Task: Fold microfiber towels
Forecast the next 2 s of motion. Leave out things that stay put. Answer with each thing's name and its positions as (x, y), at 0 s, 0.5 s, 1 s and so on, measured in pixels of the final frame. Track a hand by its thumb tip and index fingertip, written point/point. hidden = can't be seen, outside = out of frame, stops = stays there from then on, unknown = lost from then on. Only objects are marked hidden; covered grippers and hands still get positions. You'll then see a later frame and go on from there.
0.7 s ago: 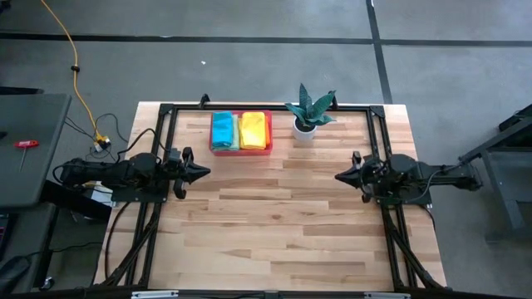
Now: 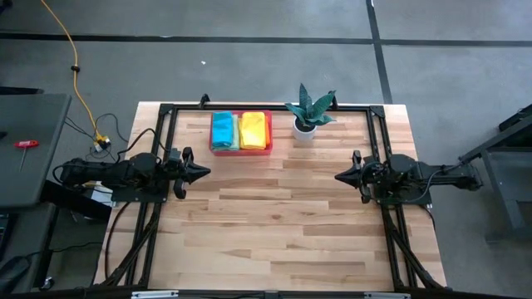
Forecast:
human hand: outside outside (9, 276)/(32, 266) (17, 296)/(38, 281) (14, 295)/(32, 277)

